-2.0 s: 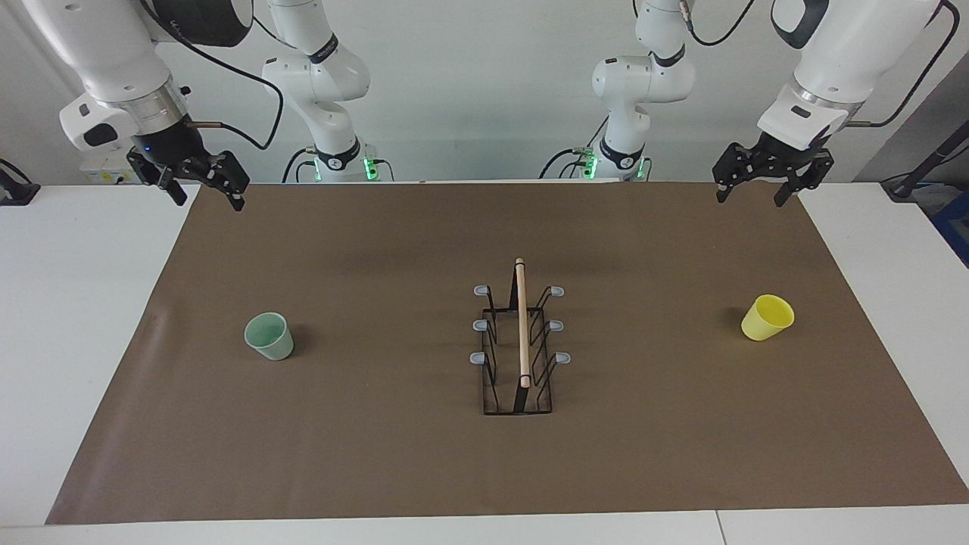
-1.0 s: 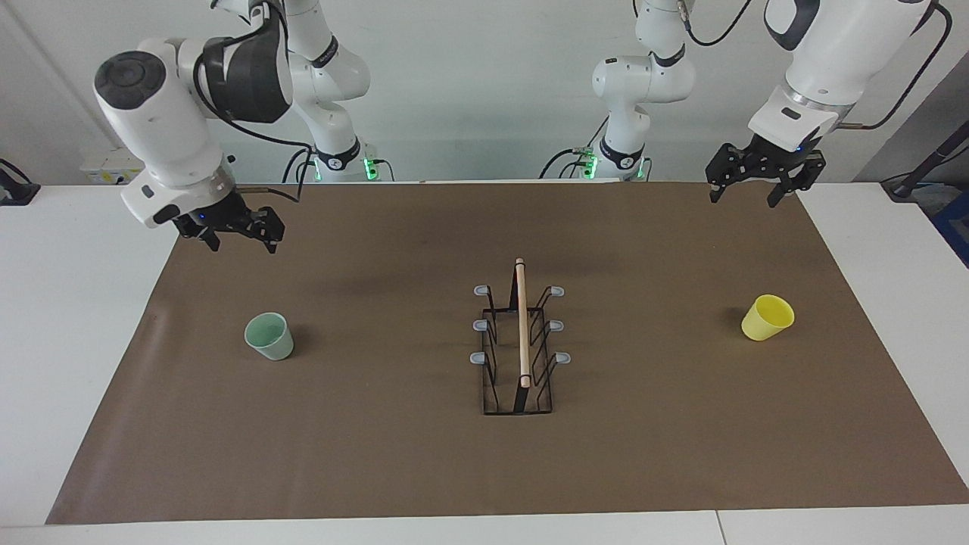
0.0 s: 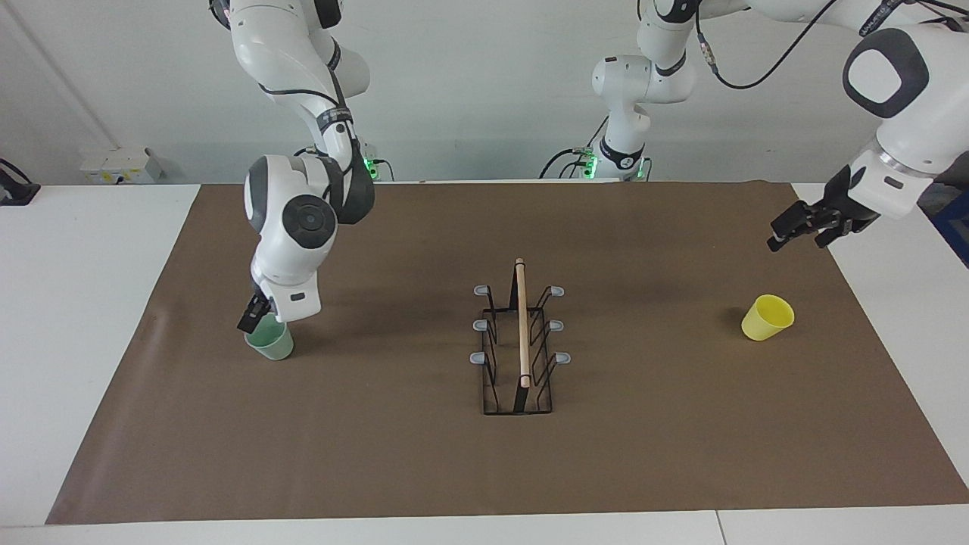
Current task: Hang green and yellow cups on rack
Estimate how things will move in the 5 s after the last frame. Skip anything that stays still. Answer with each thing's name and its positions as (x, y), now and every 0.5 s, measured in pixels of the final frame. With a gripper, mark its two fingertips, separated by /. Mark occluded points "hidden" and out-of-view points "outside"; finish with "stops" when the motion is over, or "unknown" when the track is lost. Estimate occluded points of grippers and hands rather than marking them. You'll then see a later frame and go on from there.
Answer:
green cup: (269, 336) (269, 336) (269, 336) (265, 337) (261, 339) (266, 341) (264, 341) (265, 339) (271, 333) (287, 328) (309, 323)
robot's left gripper: (779, 248)/(822, 244) (815, 286)/(846, 271) (827, 303)/(840, 280) (824, 312)/(813, 283) (826, 323)/(799, 292) (808, 324)/(774, 298) (787, 319)/(753, 294) (780, 322)/(744, 297) (787, 328)/(748, 305) (785, 333)/(745, 310) (779, 341)/(739, 319)
robot's right gripper: (250, 323)/(274, 286) (292, 341)/(293, 301) (295, 336)/(292, 297) (287, 337)/(285, 299) (280, 345)/(279, 307) (284, 351)/(284, 315) (273, 359)/(274, 322) (265, 359)/(266, 330) (272, 353)/(281, 327) (262, 338)/(286, 317) (303, 336)/(331, 314)

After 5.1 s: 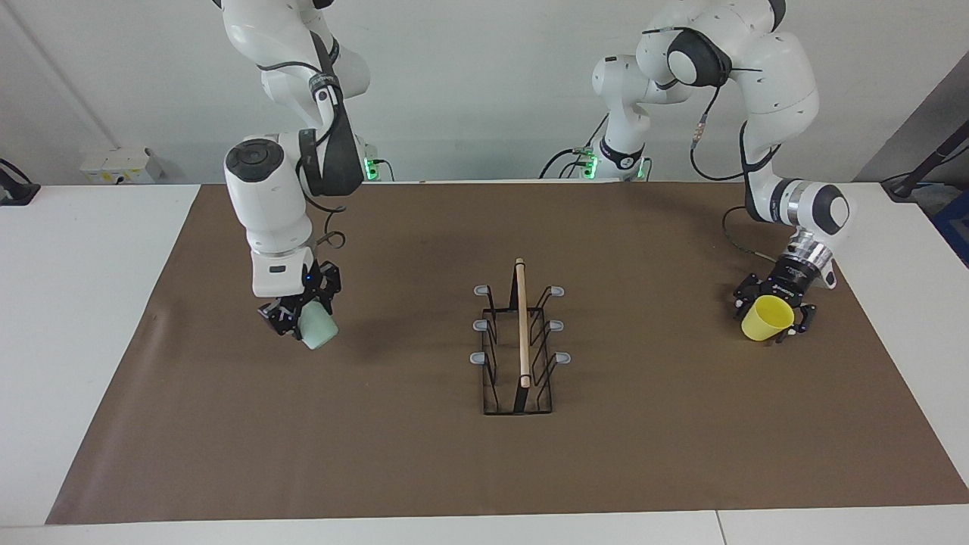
green cup: (313, 322) (371, 318) (388, 314) (403, 310) (418, 305) (422, 303) (424, 302) (426, 300) (429, 298) (444, 286) (470, 270)
yellow cup: (768, 318) (768, 318) (784, 314) (804, 309) (825, 304) (818, 295) (802, 284) (766, 287) (734, 292) stops
robot's left gripper: (780, 342)/(739, 319) (774, 342)/(742, 325) (778, 340)/(750, 326) (800, 337)/(770, 321) (832, 332)/(801, 315) (839, 324)/(810, 306) (822, 313)/(800, 294) (783, 316)/(770, 294) (746, 321)/(739, 296) stops
robot's right gripper: (314, 337)/(343, 314) (373, 335)/(405, 310) (411, 323)/(441, 296) (411, 323)/(441, 296) (412, 322)/(442, 295) (413, 322)/(443, 295) (413, 322)/(443, 295) (415, 322)/(445, 295) (418, 318)/(446, 292) (448, 295)/(476, 268) (471, 282)/(498, 256)

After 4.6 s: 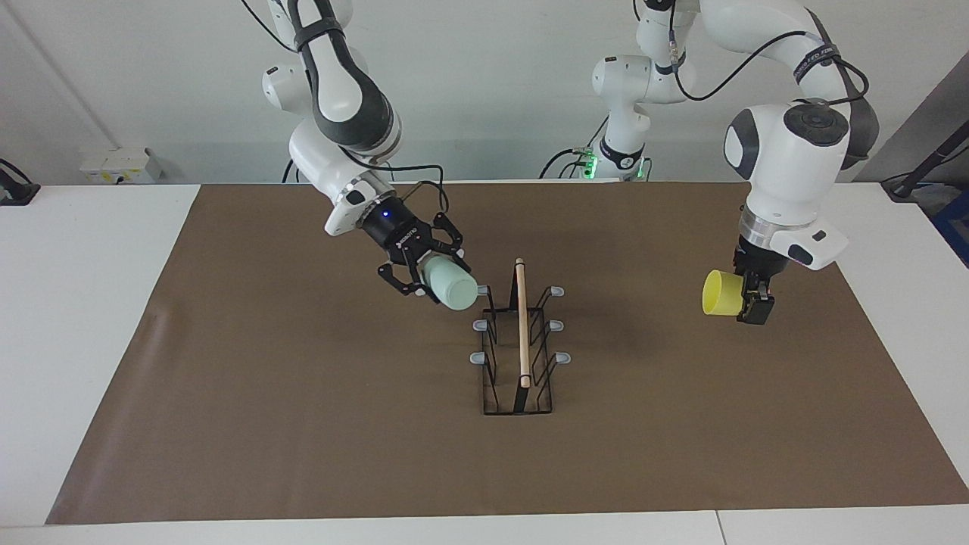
green cup: (450, 282) (477, 266) (481, 266) (483, 276) (487, 278) (488, 284) (487, 297) (485, 303) stops
yellow cup: (728, 294) (725, 290) (716, 283) (696, 265) (677, 249) (669, 242) (658, 239) (637, 240) (613, 248) (593, 261) (577, 274)
robot's left gripper: (747, 321)/(741, 295) (741, 314)/(736, 288) (730, 300)/(725, 274) (715, 280)/(712, 255) (698, 264)/(695, 238) (696, 259)/(694, 234) (681, 258)/(681, 233) (654, 257)/(655, 234) (628, 271)/(632, 249) (604, 285)/(609, 263) (592, 299)/(598, 276)
robot's right gripper: (457, 288)/(485, 261) (474, 282)/(499, 256) (474, 286)/(498, 260) (478, 294)/(501, 268) (485, 293)/(507, 268) (487, 295)/(508, 270) (477, 299)/(506, 265) (432, 311)/(467, 281) (385, 315)/(424, 287) (338, 329)/(377, 301) (295, 337)/(336, 307)

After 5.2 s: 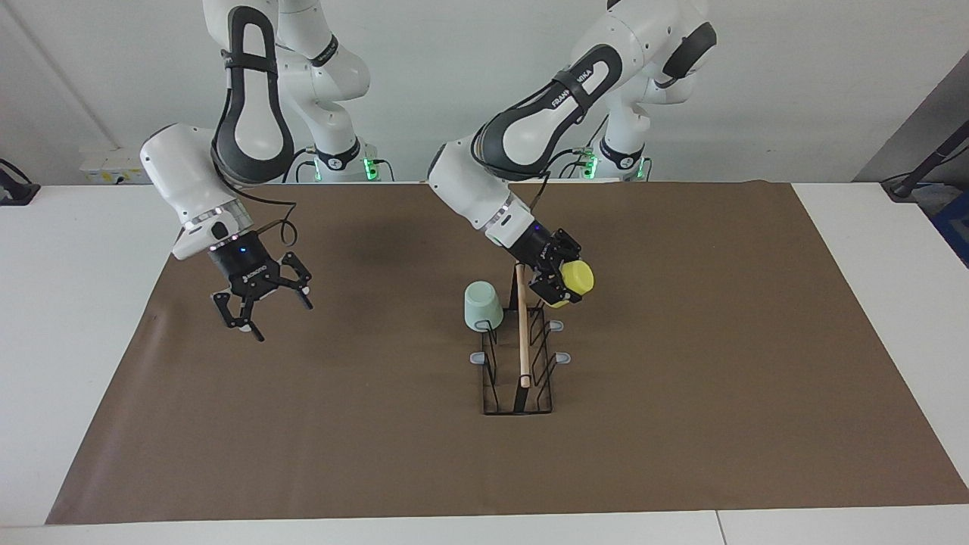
yellow cup: (569, 282) (563, 282) (558, 286) (553, 299) stops
robot's left gripper: (585, 302)/(591, 280) (576, 302)/(584, 280) (570, 302)/(579, 279) (559, 298)/(572, 266) (566, 278)/(579, 244) (620, 267)/(633, 229) (668, 266)/(690, 231) (713, 253)/(751, 230) (750, 231)/(798, 228) (741, 194)/(792, 194) (719, 176)/(770, 177)
robot's right gripper: (267, 339)/(311, 310) (217, 329)/(266, 301) (185, 284)/(241, 270) (200, 226)/(256, 228) (214, 227)/(267, 228) (212, 218)/(266, 219) (214, 210)/(267, 211) (216, 219)/(269, 219) (208, 220)/(262, 220) stops

